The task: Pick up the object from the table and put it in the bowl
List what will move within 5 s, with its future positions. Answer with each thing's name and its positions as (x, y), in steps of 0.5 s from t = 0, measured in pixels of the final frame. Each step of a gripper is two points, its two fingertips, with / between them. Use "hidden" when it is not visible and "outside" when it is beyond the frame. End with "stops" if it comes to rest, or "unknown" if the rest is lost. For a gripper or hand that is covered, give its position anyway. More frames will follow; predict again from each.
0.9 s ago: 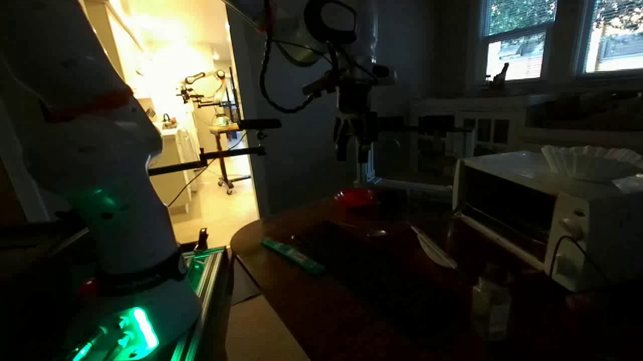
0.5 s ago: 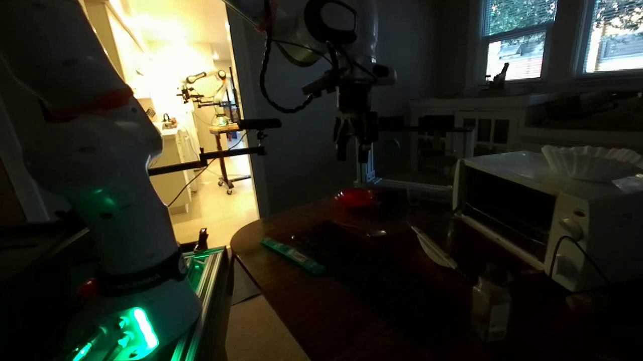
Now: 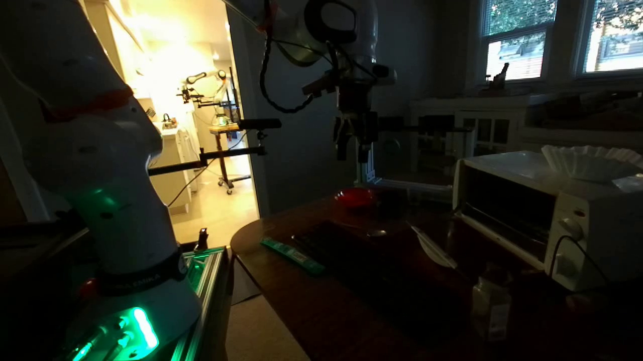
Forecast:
black two-finger gripper: (341, 160)/(364, 162) (386, 156)/(402, 160) (427, 155)/(438, 161) (437, 179)/(450, 186) (447, 202)/(463, 212) (450, 222)/(467, 235) (455, 245)/(475, 260) (463, 265)/(488, 278) (473, 271)/(494, 283) (482, 274)/(496, 282) (489, 260)/(501, 268)

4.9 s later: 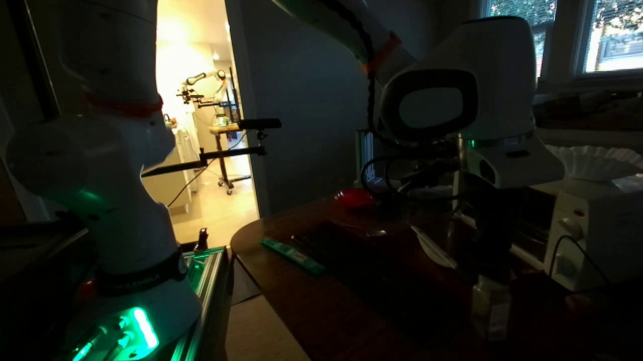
small dark lid: (495, 272) (507, 209) (537, 126) (574, 105) (576, 105) (581, 108) (593, 116) (598, 130) (601, 142) hidden hidden
black two-finger gripper: (487, 269)/(499, 277) (500, 205)/(511, 210) (532, 119)/(541, 121) (569, 98)/(577, 99) (571, 99)/(580, 100) (576, 103)/(585, 103) (590, 112)/(599, 112) (597, 127)/(606, 127) (600, 139)/(612, 139) (600, 129)/(620, 128) (581, 118)/(605, 117)

